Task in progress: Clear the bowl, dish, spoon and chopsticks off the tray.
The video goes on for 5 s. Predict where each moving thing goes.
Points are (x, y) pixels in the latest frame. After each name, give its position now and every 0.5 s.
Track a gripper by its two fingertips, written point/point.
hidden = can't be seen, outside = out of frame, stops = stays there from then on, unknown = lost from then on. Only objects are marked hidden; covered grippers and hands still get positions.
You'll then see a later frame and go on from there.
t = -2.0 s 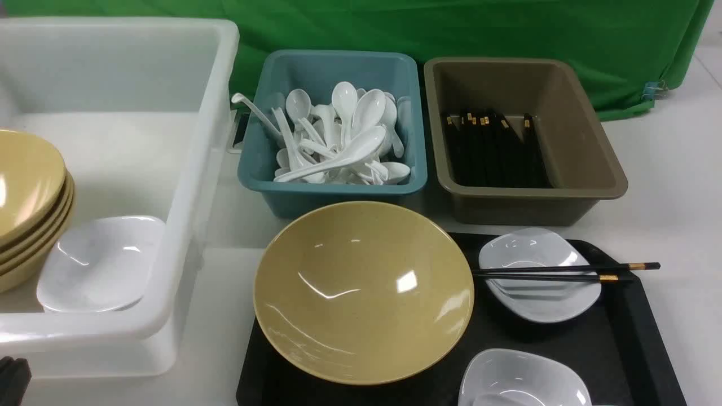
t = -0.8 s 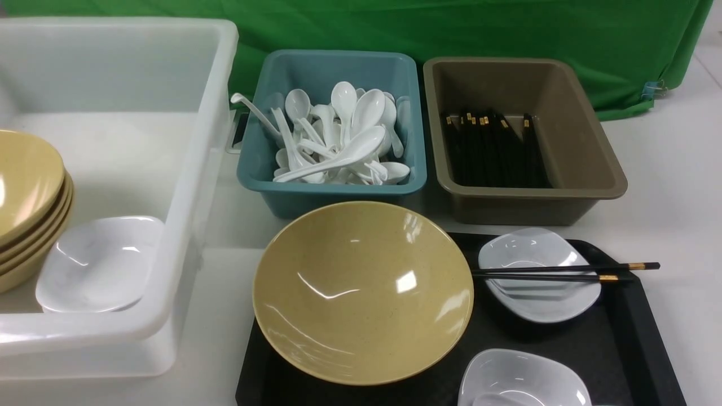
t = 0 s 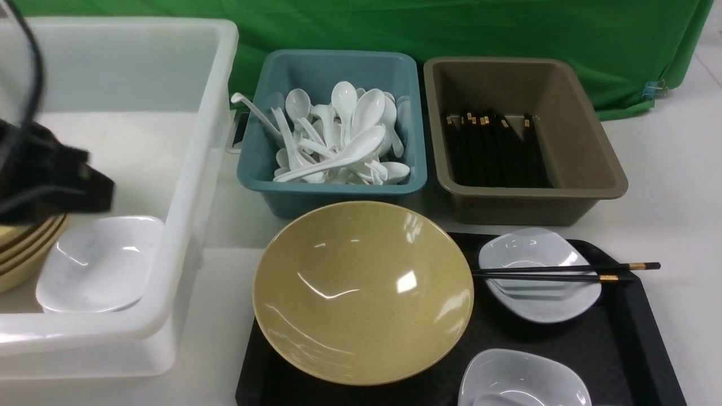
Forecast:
white spoon: (505, 403) (505, 403) (505, 403) (505, 403) (464, 321) (411, 219) (359, 117) (344, 130) (329, 143) (315, 156) (315, 156)
robot's left gripper: (95, 187)/(97, 187) (259, 304)/(260, 305) (349, 361)/(350, 363) (358, 344)/(359, 345) (375, 278)/(377, 279) (261, 122)/(262, 122) (219, 153)/(221, 153) (227, 164)/(229, 165) (383, 293)/(384, 294) (398, 302)/(399, 303) (398, 302)/(399, 303)
robot's right gripper: outside (570, 394)/(570, 394) outside/(527, 390) outside (560, 376)/(565, 358) (356, 16)/(371, 5) (339, 74)/(356, 66) (388, 74)/(407, 58) (527, 264)/(537, 241) (501, 288)/(514, 253) (511, 281)/(513, 275)

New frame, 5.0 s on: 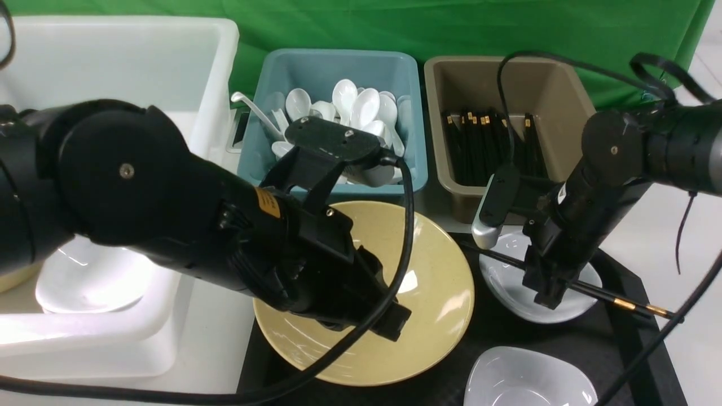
pair of black chopsticks: (570, 282) (598, 226) (544, 72) (517, 109) (528, 144) (530, 151) stops
large tan bowl: (363, 292) (363, 292) (363, 292) (363, 292) (363, 292) (363, 292) (381, 296) (366, 278) (296, 222) (152, 191) (7, 160)
robot's left gripper: (398, 302)/(399, 303) (412, 249)/(413, 249) (419, 77)/(421, 77) (395, 165)/(396, 166) (296, 201)/(311, 206) (294, 233)/(337, 249) (308, 267)/(323, 272) (291, 232)/(293, 232) (183, 89)/(186, 89) outside outside
robot's right gripper: (511, 281)/(513, 275) (531, 226)/(534, 219) (490, 34)/(495, 30) (474, 85)/(502, 78) (585, 102)/(586, 101) (597, 155)/(599, 153) (585, 157)/(586, 156) (583, 158)/(584, 157) (479, 100)/(480, 98) (173, 102)/(174, 100) (111, 106)/(113, 104)

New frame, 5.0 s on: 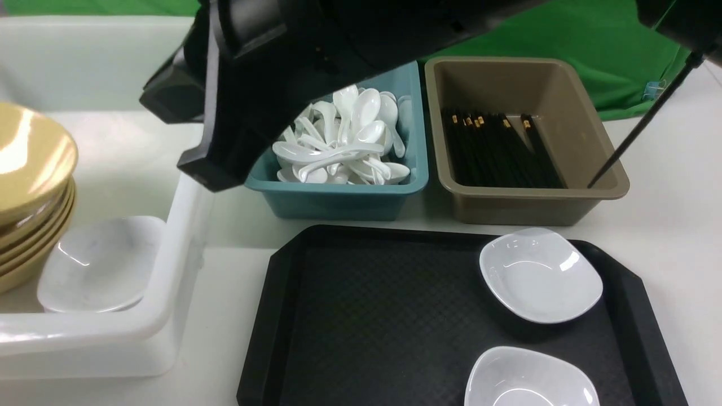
large tan bowl: (7, 160) (5, 175) (5, 175) (5, 175) (5, 175) (5, 175) (5, 175) (5, 175) hidden hidden hidden
small white dish: (540, 275) (540, 275) (540, 275) (530, 268) (458, 231) (177, 137) (80, 214) (102, 264) stops
small white dish: (530, 391) (530, 391) (530, 391) (530, 391) (530, 391) (530, 391) (530, 391) (530, 391) (530, 391) (504, 371) (479, 351)
robot's left gripper: outside outside (262, 134)/(262, 134) (315, 223)/(315, 223) (263, 210)/(263, 210) outside outside outside (251, 266)/(251, 266) (275, 317)/(275, 317) (277, 353)/(277, 353)
robot's right gripper: (111, 106)/(113, 104) (376, 116)/(377, 115) (445, 263)/(473, 238) (453, 303)/(468, 291) (426, 263)/(429, 261) (125, 119)/(128, 115) (48, 239)/(51, 235) (116, 197)/(137, 172) (435, 227)/(446, 216) outside/(468, 404) outside

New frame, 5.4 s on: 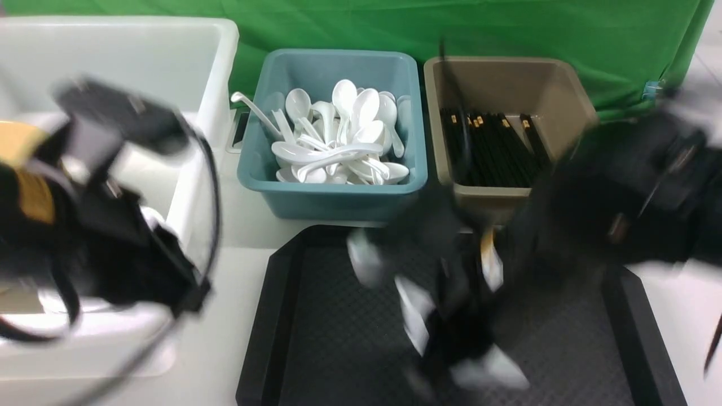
small white dish: (458, 335) (209, 167) (126, 186) (95, 233) (96, 258) stops
robot's left gripper: (196, 265)/(197, 265) (30, 155)/(30, 155) outside outside (8, 184)/(8, 184) (108, 167)/(109, 167) (138, 276)/(138, 276) (133, 275)/(134, 275) (108, 261)/(109, 262) (13, 345)/(14, 345) (19, 368)/(21, 368)
robot's right gripper: (409, 357)/(412, 353) (142, 159)/(147, 156) (32, 214)/(36, 210) (52, 239)/(76, 216) (212, 77)/(217, 73) outside outside outside outside outside outside

